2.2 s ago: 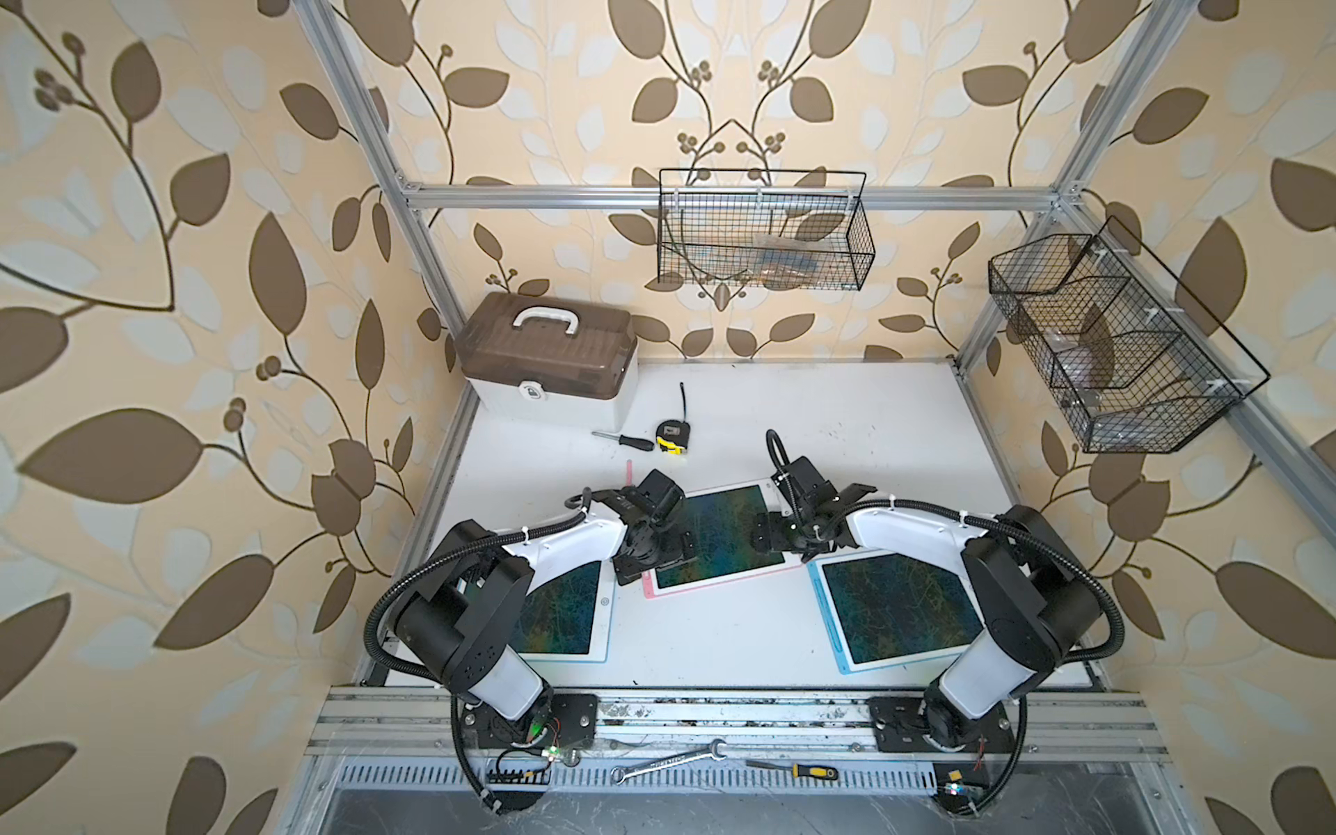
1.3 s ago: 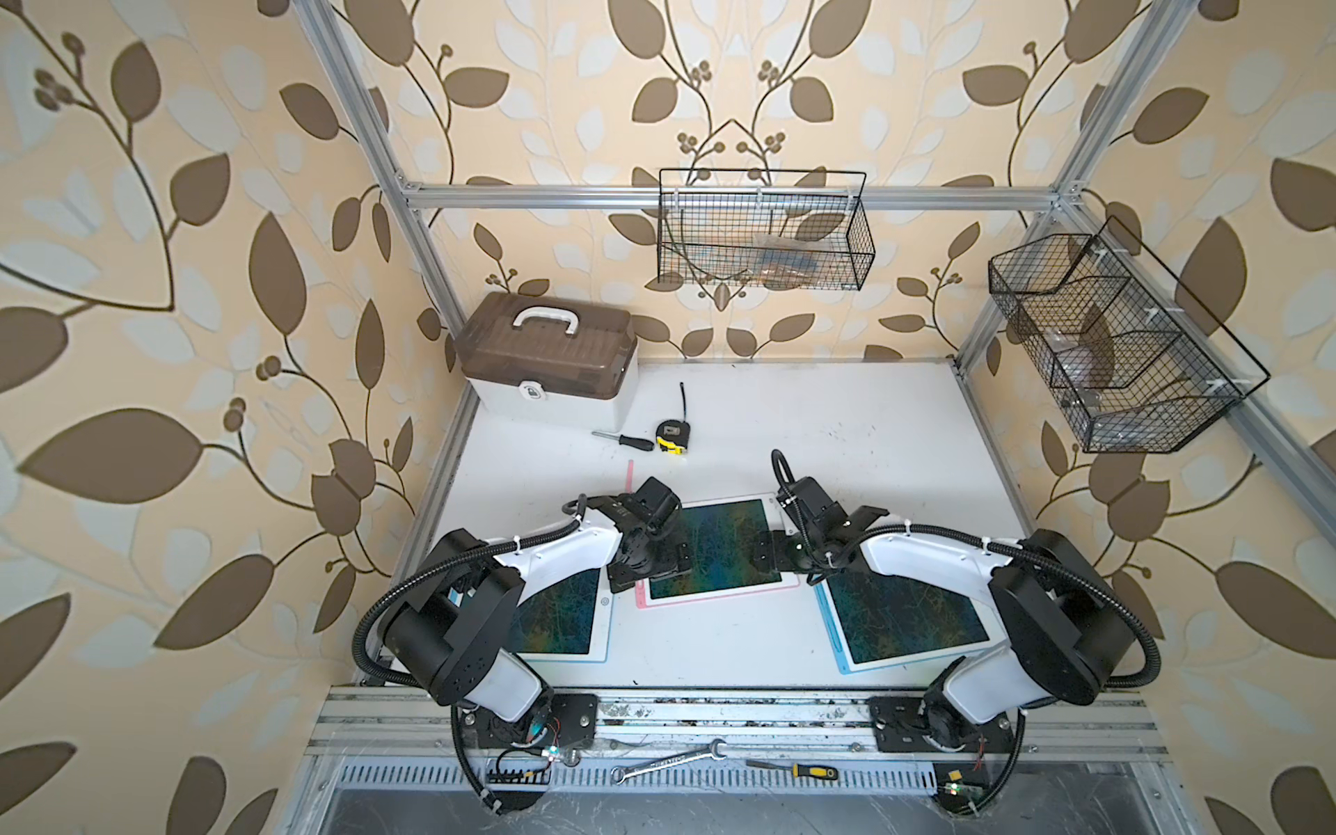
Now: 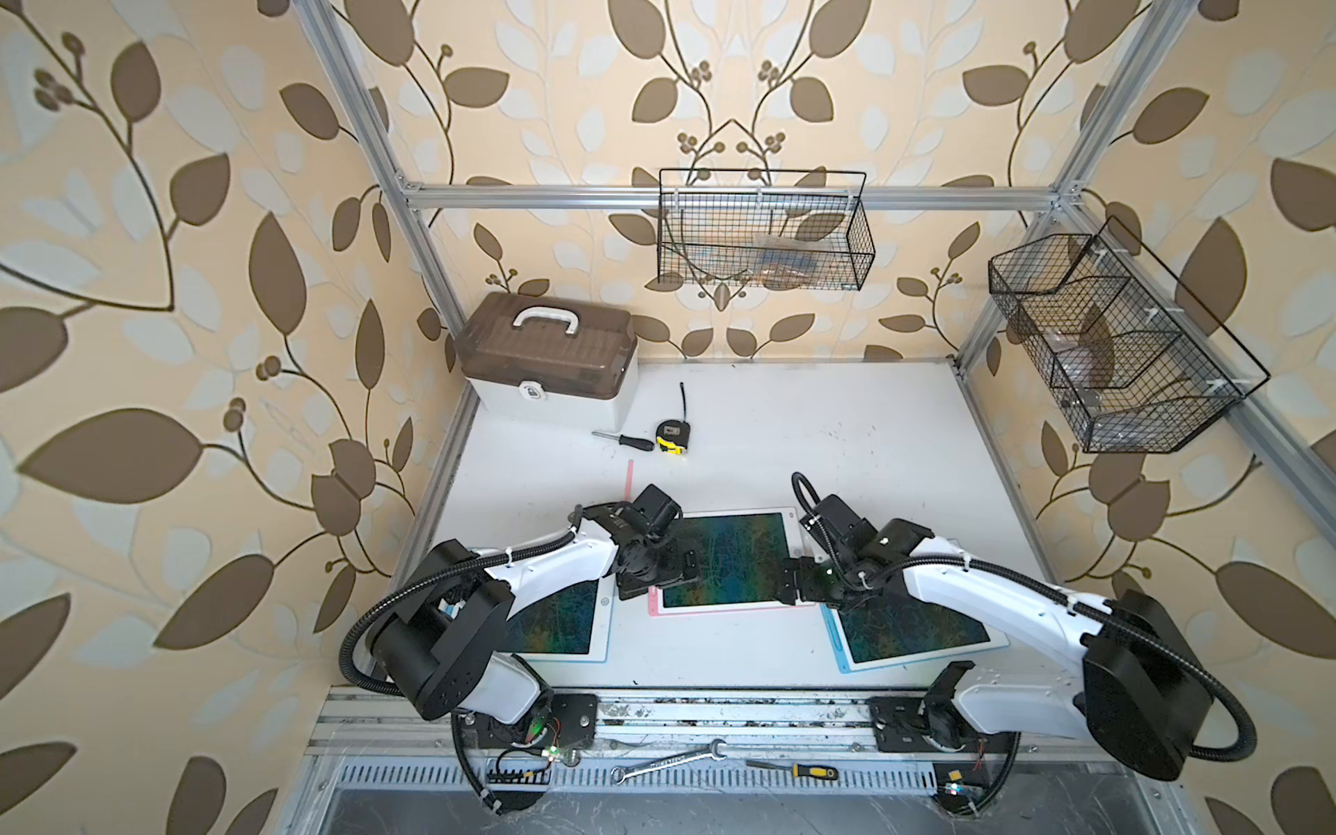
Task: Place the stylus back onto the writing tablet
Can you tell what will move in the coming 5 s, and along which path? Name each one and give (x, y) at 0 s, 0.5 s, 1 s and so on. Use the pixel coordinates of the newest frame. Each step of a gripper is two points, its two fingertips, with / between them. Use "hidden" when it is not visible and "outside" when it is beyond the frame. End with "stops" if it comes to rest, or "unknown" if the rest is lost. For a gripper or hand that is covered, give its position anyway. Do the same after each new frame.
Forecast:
robot's left gripper: (650, 588)/(698, 575) (650, 588)/(699, 578) (651, 588)/(700, 578) (650, 589)/(699, 579) (639, 593)/(690, 584) (618, 473)/(667, 453) (604, 476)/(645, 455) (610, 491)/(637, 479) (612, 487)/(634, 479) (619, 491)/(634, 486) (627, 489)/(636, 487)
robot's right gripper: (774, 595)/(826, 601) (809, 645)/(864, 654) (814, 676)/(870, 684) (806, 655)/(859, 671) (813, 634)/(863, 653) (789, 572)/(838, 585) (764, 531)/(812, 540) (750, 521)/(797, 525) (741, 509)/(787, 513) stops

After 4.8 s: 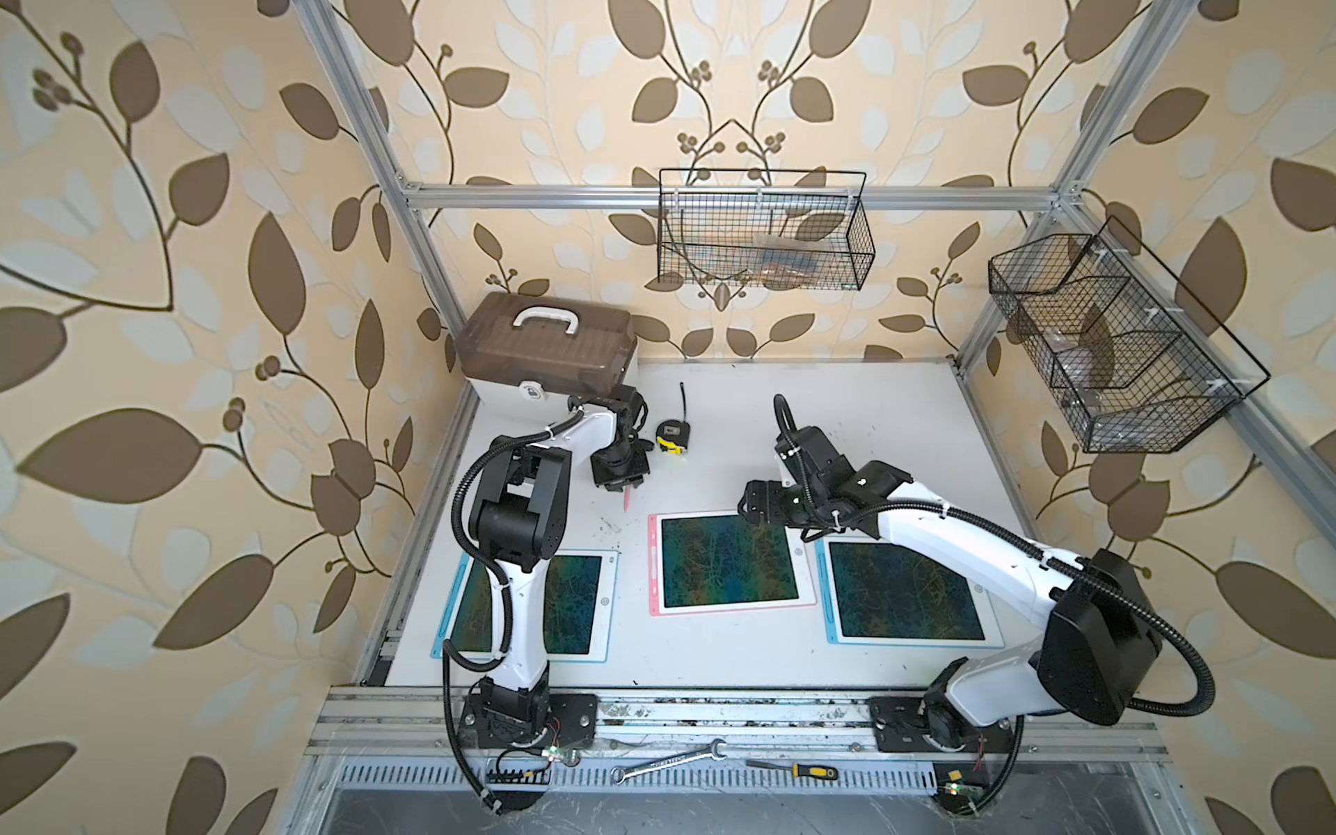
pink stylus: (628, 484) (631, 485) (635, 491) (641, 505) (643, 520) (639, 521) (633, 521) stops
robot's left gripper: (624, 489)/(636, 486) (632, 490)/(638, 489) (634, 490)/(636, 490) (642, 505)/(644, 504) (643, 509)/(644, 509) (640, 514)/(642, 513) stops

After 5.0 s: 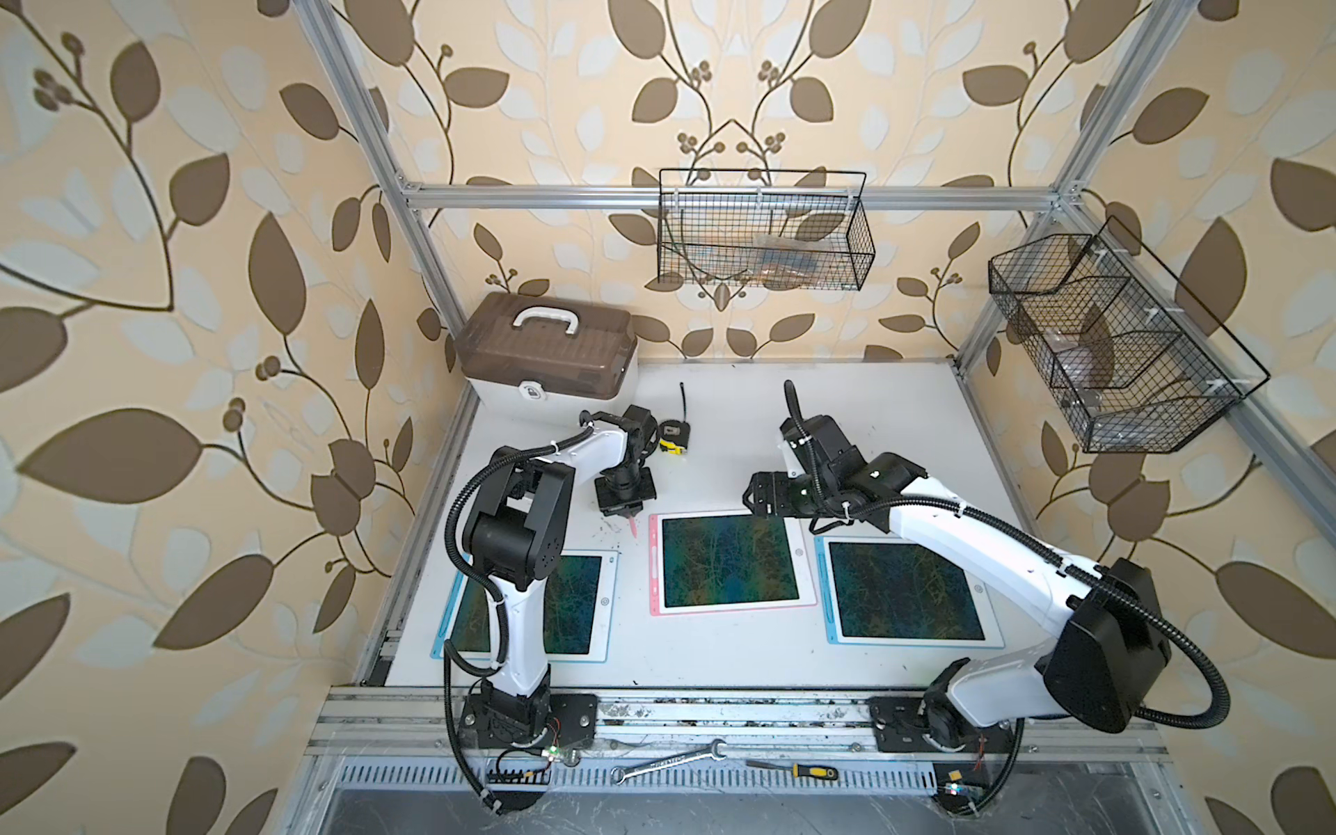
pink stylus: (628, 514) (628, 514) (628, 514) (627, 517) (628, 519) (637, 532) (651, 559) stops
robot's left gripper: (631, 515)/(632, 515) (631, 515)/(632, 515) (630, 515)/(631, 515) (627, 518)/(629, 518) (626, 520)/(626, 520) (640, 529)/(641, 529) (656, 560)/(656, 560) stops

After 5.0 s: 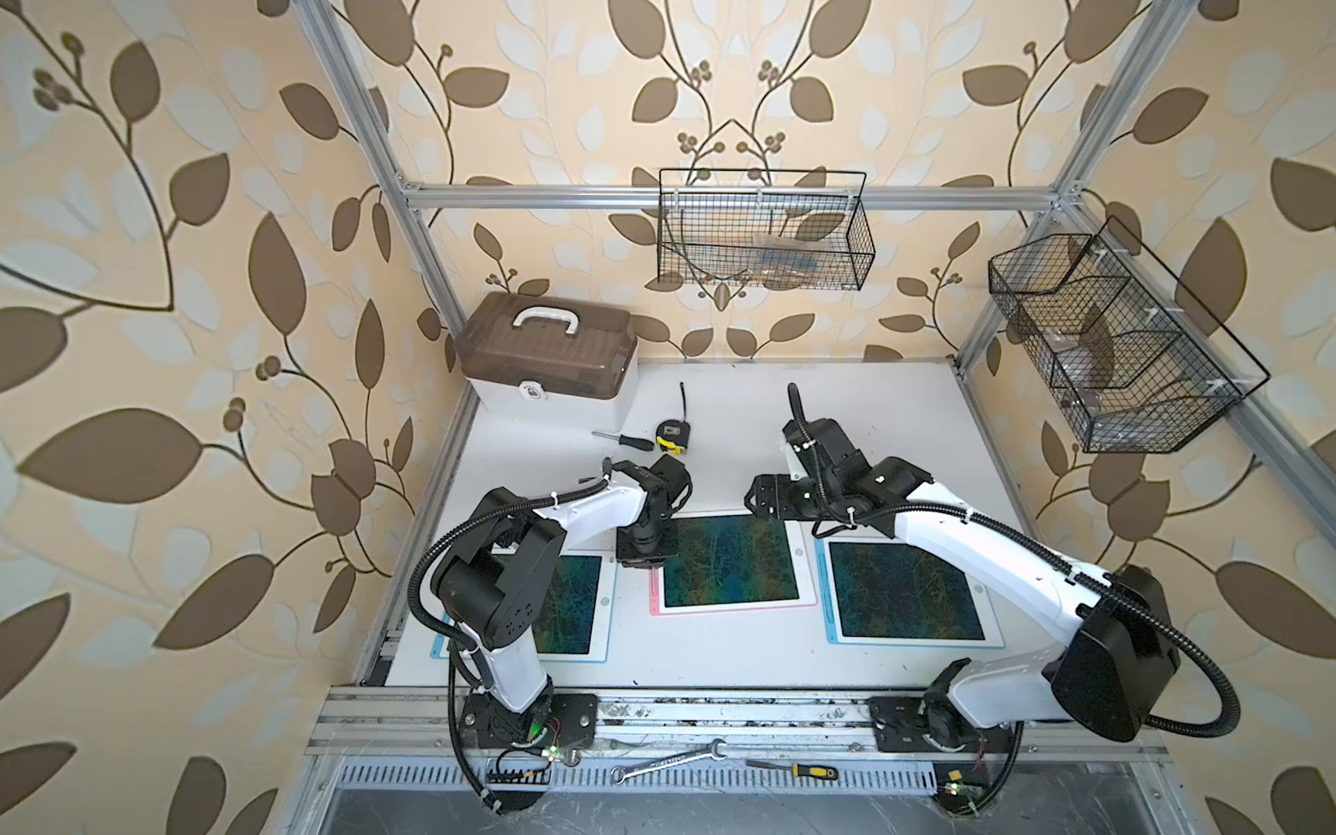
robot's left gripper: (652, 566)/(657, 565) (653, 565)/(656, 565) (657, 562)/(661, 562) (658, 548)/(661, 548) (656, 554)/(659, 554) (653, 558)/(656, 558) (652, 558)/(655, 558) (653, 558)/(654, 558) (653, 557)/(654, 557) (637, 542)/(653, 539) (640, 520)/(663, 514)

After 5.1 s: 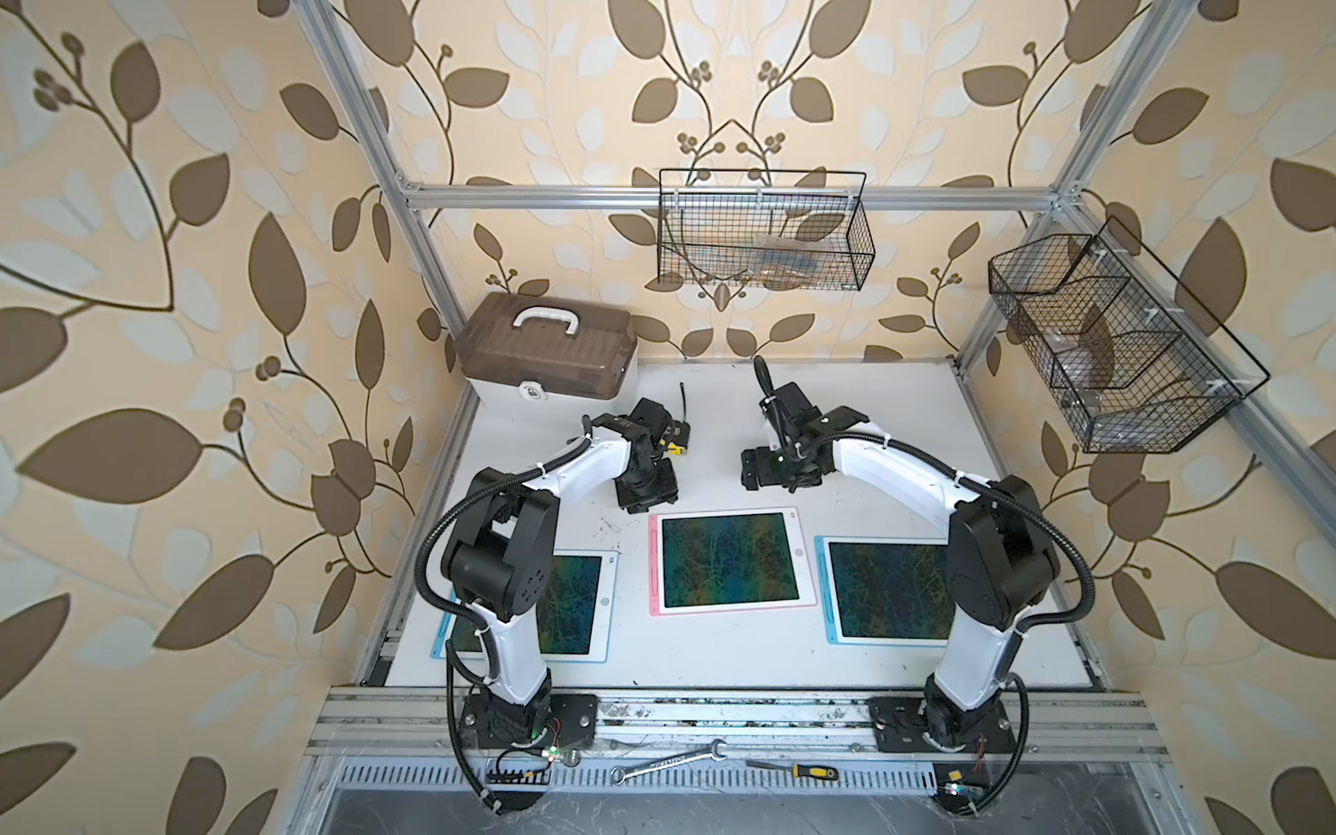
pink-edged writing tablet: (729, 559) (729, 559) (729, 559) (726, 562) (722, 568) (718, 573) (720, 582) stops
robot's left gripper: (649, 508)/(671, 501) (663, 498)/(684, 491) (666, 497)/(687, 489) (666, 498)/(687, 489) (665, 502)/(686, 493) (664, 514)/(685, 506) (662, 522)/(683, 513) (662, 527)/(684, 518) (654, 531)/(682, 521) (626, 515)/(676, 504) (569, 515)/(624, 500)
robot's right gripper: (744, 480)/(787, 478) (741, 495)/(783, 491) (737, 504)/(778, 501) (736, 513)/(776, 511) (730, 523)/(770, 519) (728, 530)/(769, 525) (726, 533)/(767, 527) (725, 535)/(766, 529) (726, 534)/(768, 528) (749, 476)/(798, 472) (849, 462)/(903, 472)

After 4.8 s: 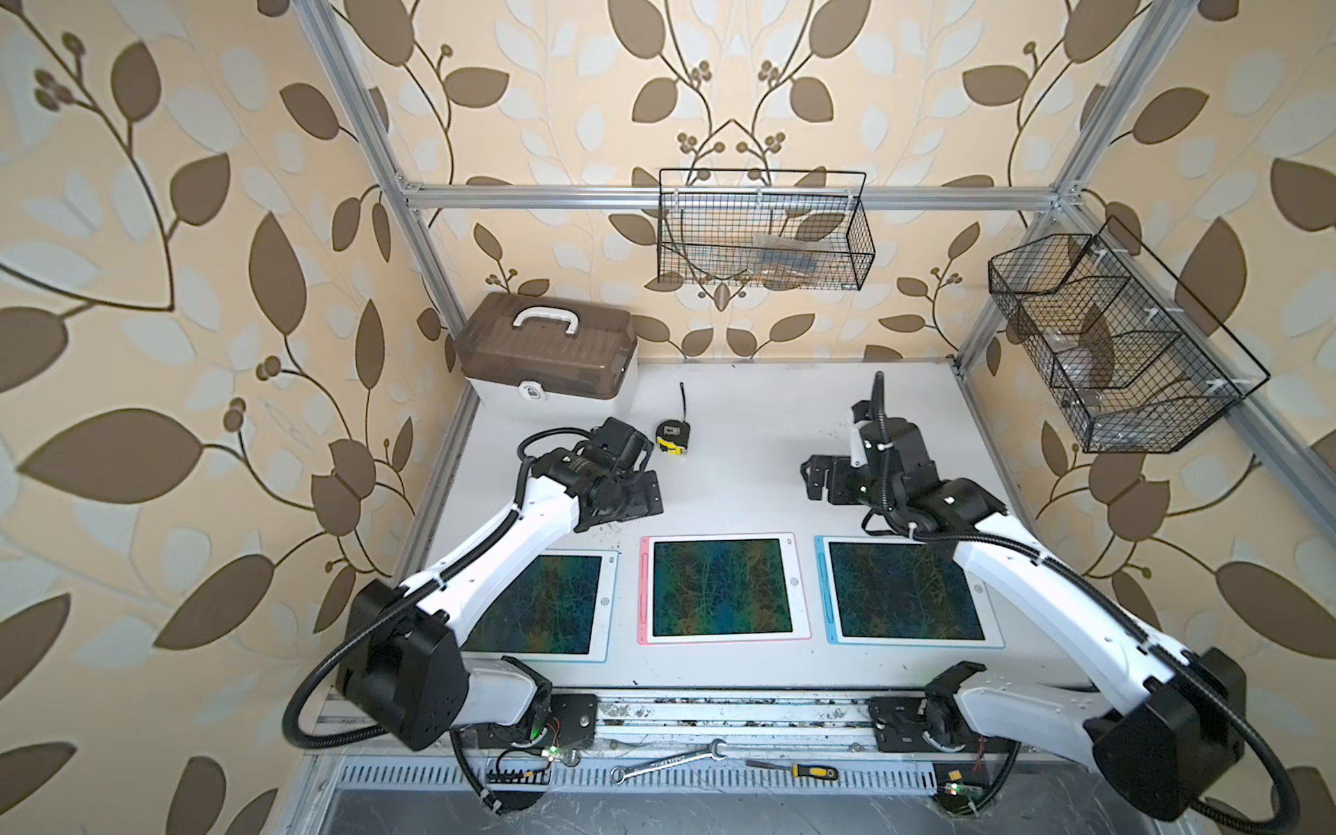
robot's left gripper: (598, 512)/(651, 500) (521, 533)/(574, 506) (506, 517)/(558, 496) (502, 493)/(552, 478) (517, 490)/(566, 480) stops
robot's right gripper: (803, 468)/(856, 469) (922, 462)/(977, 488) (930, 485)/(985, 508) (915, 487)/(968, 506) (889, 474)/(942, 484) (878, 484)/(932, 490) (881, 481)/(936, 489) (882, 481)/(936, 489) (882, 481)/(937, 489) (892, 488)/(947, 499) (879, 483)/(934, 489)

